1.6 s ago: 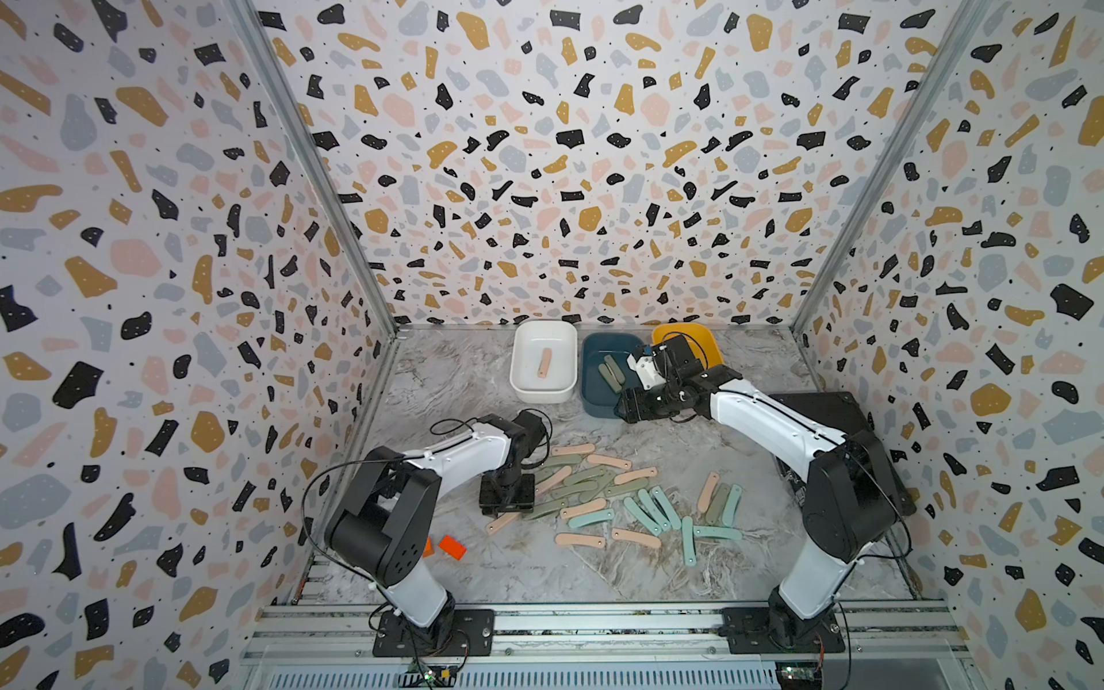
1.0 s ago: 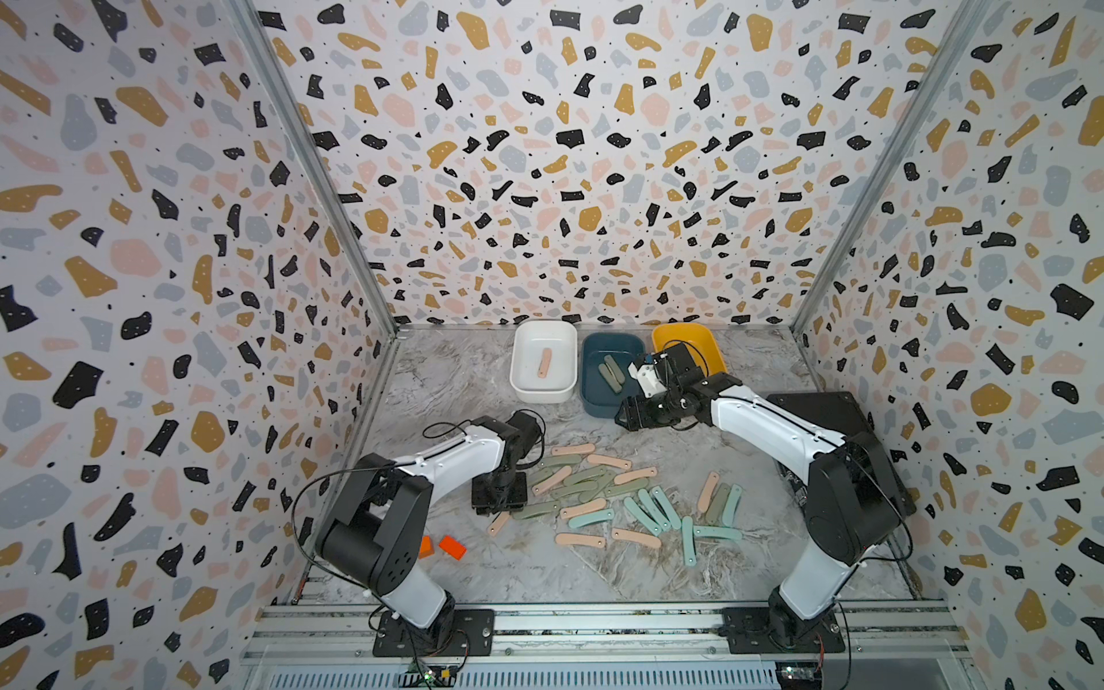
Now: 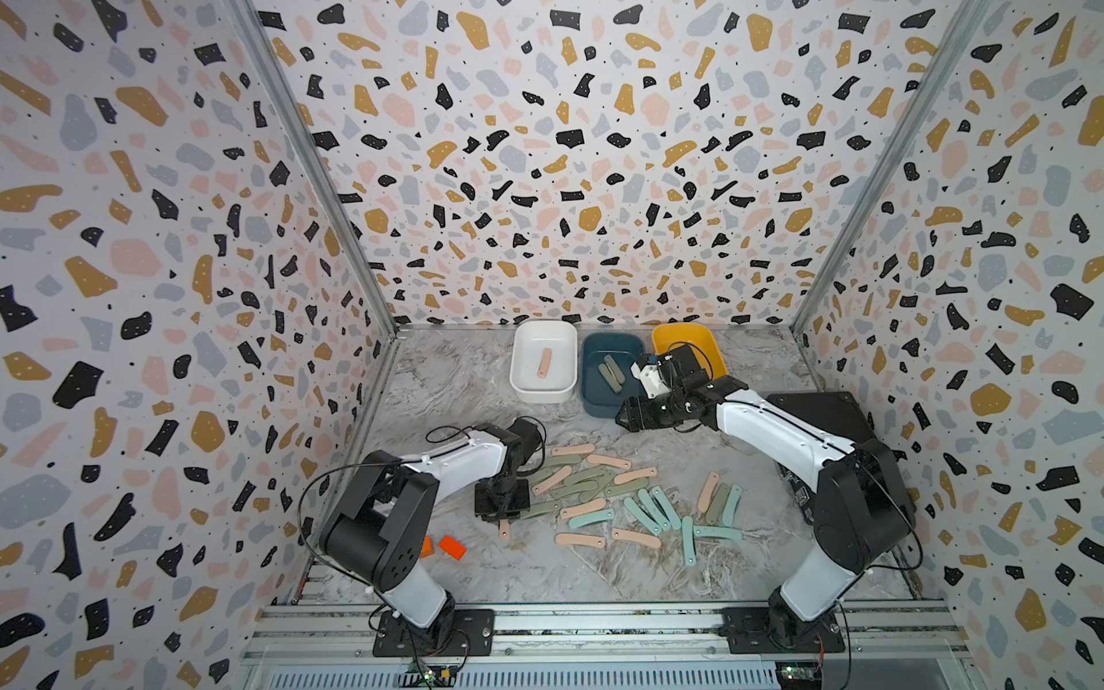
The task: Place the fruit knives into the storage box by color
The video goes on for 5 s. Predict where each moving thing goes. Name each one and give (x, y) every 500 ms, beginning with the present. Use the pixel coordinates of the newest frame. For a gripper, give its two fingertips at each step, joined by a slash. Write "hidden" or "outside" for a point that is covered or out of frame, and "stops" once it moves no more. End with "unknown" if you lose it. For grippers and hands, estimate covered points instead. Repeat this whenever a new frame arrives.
pink fruit knife: (504, 524) (512, 454) (521, 383) (530, 373) hidden hidden hidden hidden hidden hidden hidden
mint fruit knife: (688, 540) (688, 540) (688, 540) (688, 540) (688, 540) (688, 540) (688, 540) (689, 540) (693, 538) (697, 532) (696, 502)
robot's left gripper: (500, 522)/(508, 521) (508, 463)/(515, 462) (518, 382)/(524, 382) (529, 367)/(535, 367) (531, 373)/(543, 373) (531, 390)/(572, 387) (536, 444)/(577, 439) (531, 457)/(573, 453) stops
robot's right gripper: (615, 418)/(640, 416) (617, 428)/(652, 426) (636, 440)/(672, 438) (641, 449)/(677, 448) (645, 458)/(680, 458) (668, 501)/(693, 502) (689, 536)/(713, 540) (676, 544)/(694, 547) (683, 542)/(694, 543) (687, 528)/(697, 529) (688, 514)/(698, 514)

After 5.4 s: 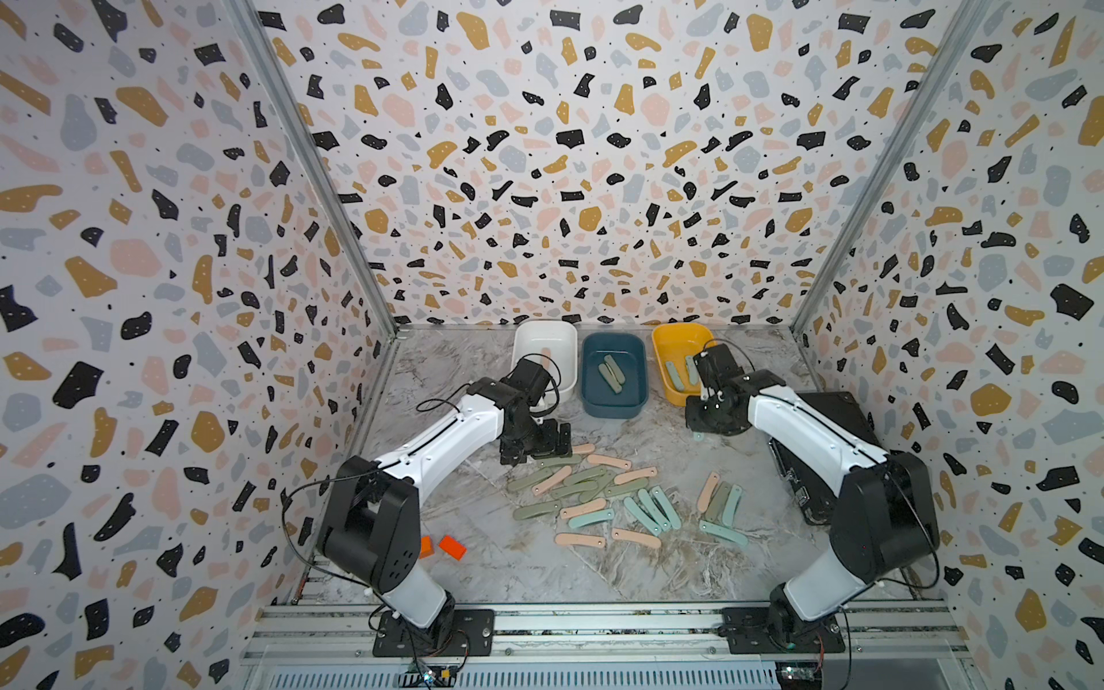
mint fruit knife: (699, 421) (694, 369) (687, 369) stops
robot's left gripper: (529, 459)/(570, 453) (532, 458)/(573, 452) (531, 462)/(573, 456) (521, 477)/(563, 471) (514, 497)/(556, 491) stops
robot's right gripper: (694, 418)/(704, 419) (692, 352)/(701, 353) (679, 364)/(695, 365) (685, 387)/(705, 388) (661, 474)/(680, 471) (662, 493)/(681, 488) (655, 501)/(673, 497) (659, 507)/(676, 502) (664, 504)/(679, 500) (667, 499)/(677, 498) (660, 494)/(676, 491)

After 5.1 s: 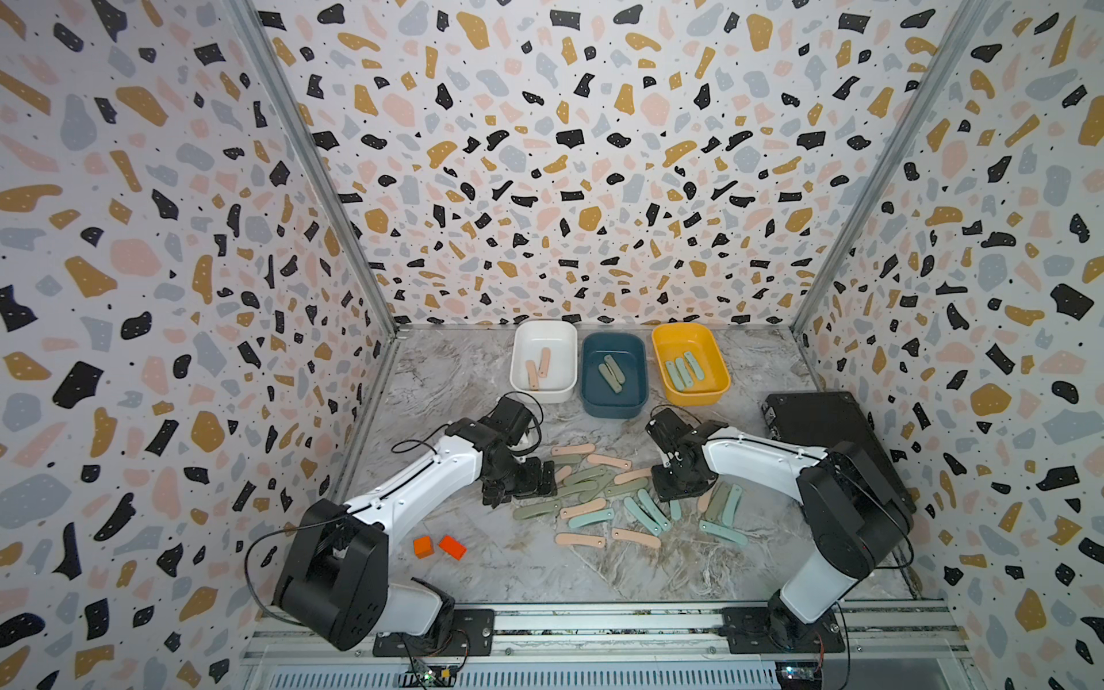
mint fruit knife: (673, 499) (673, 498) (681, 493) (684, 451) (694, 378) (694, 369) (693, 371) (693, 371) (693, 371) (693, 371) hidden
mint fruit knife: (654, 511) (654, 511) (654, 511) (654, 511) (654, 511) (654, 511) (654, 511) (654, 511) (655, 511) (661, 498) (674, 449)
robot's left gripper: (513, 498)/(554, 491) (513, 499)/(554, 492) (513, 497)/(555, 491) (514, 495)/(556, 488) (523, 475)/(564, 469) (525, 474)/(566, 468) (525, 476)/(565, 468) (521, 519)/(563, 512) stops
robot's right gripper: (657, 494)/(676, 492) (663, 489)/(673, 488) (671, 483)/(681, 483) (676, 445)/(686, 445) (687, 364)/(696, 364) (685, 358)/(694, 358) (686, 353)/(703, 354) (658, 489)/(675, 486) (640, 496)/(656, 491) (647, 496)/(657, 493) (664, 473)/(673, 471)

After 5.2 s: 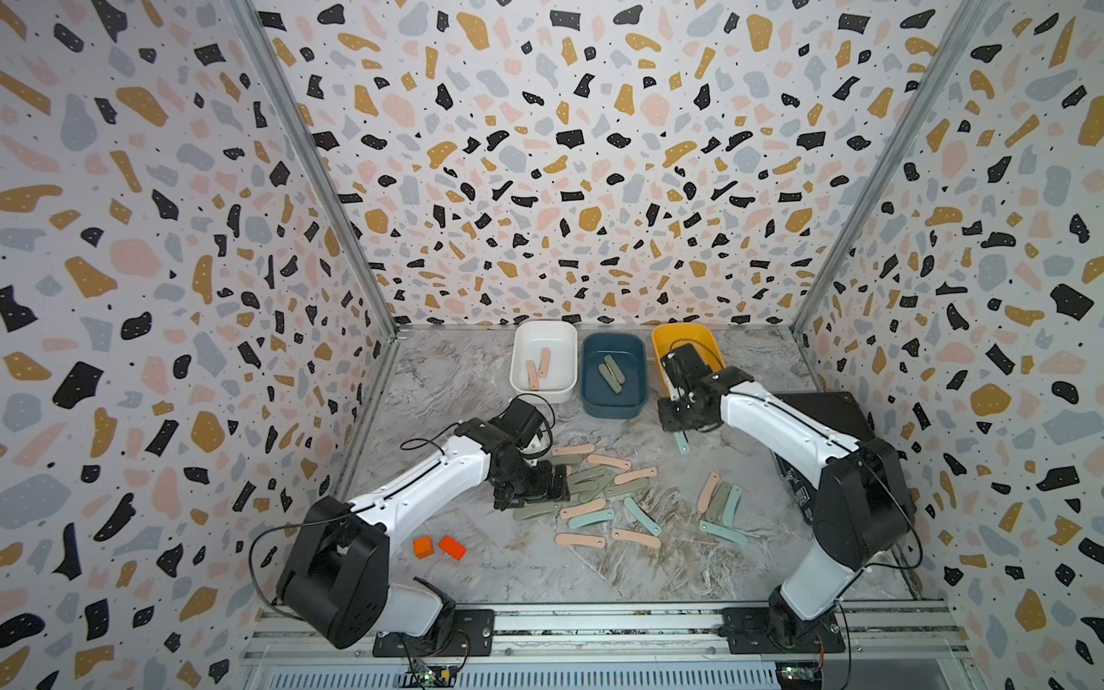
mint fruit knife: (678, 433) (687, 361) (687, 371) stops
robot's left gripper: (527, 503)/(568, 497) (531, 496)/(573, 493) (531, 495)/(572, 493) (531, 495)/(572, 493) (527, 498)/(569, 497) (522, 512)/(565, 511) (523, 517)/(566, 517) (532, 495)/(575, 497) (539, 460)/(580, 461) (529, 464)/(565, 466) (520, 471)/(549, 474)
robot's right gripper: (669, 414)/(678, 413) (683, 347)/(691, 347) (679, 360)/(689, 360) (676, 357)/(700, 356) (670, 375)/(707, 375) (671, 448)/(710, 447) (668, 474)/(708, 473) (670, 470)/(711, 469) (698, 411)/(739, 420) (692, 408)/(731, 419) (686, 410)/(723, 421)

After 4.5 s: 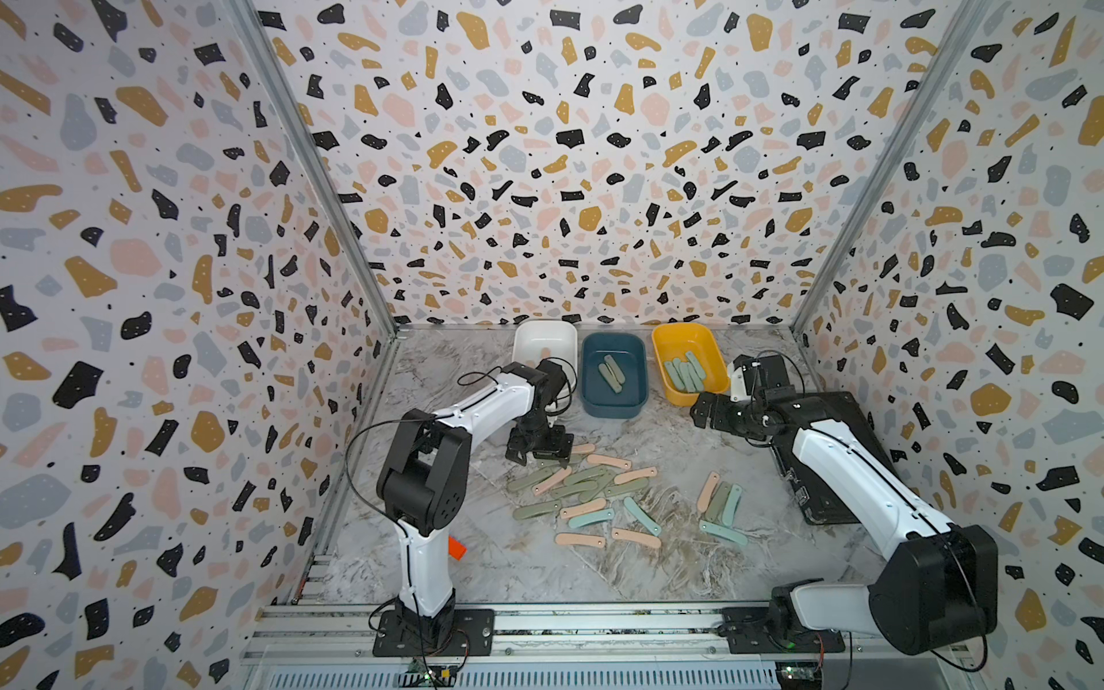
olive green fruit knife: (530, 478) (530, 478) (530, 478) (525, 476) (523, 474) (521, 473) (535, 471) (552, 465) (564, 456) (582, 428) (603, 395)
robot's left gripper: (529, 464)/(565, 466) (520, 471)/(549, 474) (509, 474)/(541, 475) (513, 481)/(536, 482) (512, 484)/(532, 485) (517, 489)/(524, 489) (536, 474)/(543, 473) (566, 466)/(573, 466) (569, 468)/(575, 467) (555, 466)/(586, 465) (519, 485)/(561, 483)
robot's right gripper: (692, 408)/(731, 419) (686, 410)/(723, 421) (683, 412)/(719, 423) (682, 414)/(718, 425) (683, 416)/(719, 427) (679, 421)/(713, 432) (641, 430)/(671, 440) (596, 426)/(613, 435) (567, 433)/(576, 437) (567, 433)/(569, 434) (609, 356)/(612, 357)

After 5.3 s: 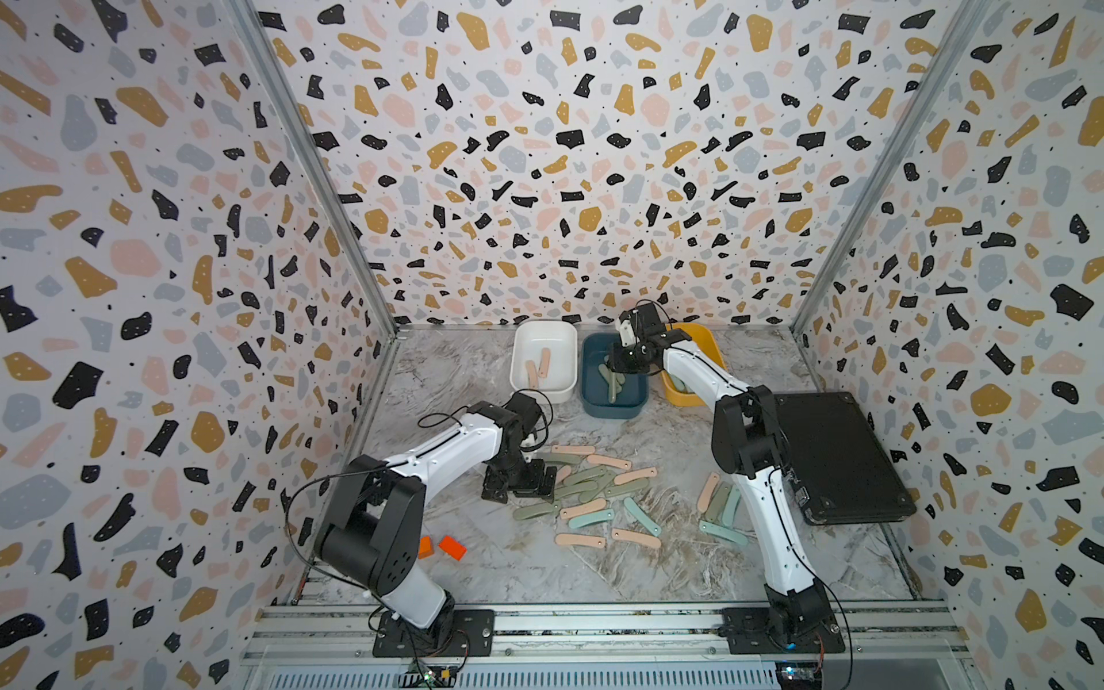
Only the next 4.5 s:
olive green fruit knife: (538, 509) (538, 509) (538, 509) (537, 509) (532, 508) (525, 506) (545, 447) (586, 387) (605, 382) (607, 391)
robot's left gripper: (509, 501)/(552, 501) (511, 525)/(555, 522) (526, 523)/(568, 517) (522, 510)/(557, 508) (519, 509)/(538, 509) (520, 507)/(529, 506) (539, 448)/(548, 447) (590, 371)/(598, 371) (606, 370)/(613, 371) (603, 382)/(627, 382)
robot's right gripper: (605, 361)/(610, 361) (608, 357)/(626, 358) (613, 378)/(631, 380) (613, 377)/(631, 379) (615, 385)/(633, 388) (619, 397)/(643, 401) (633, 427)/(666, 433) (656, 452)/(693, 458) (686, 478)/(723, 487) (701, 489)/(727, 497)

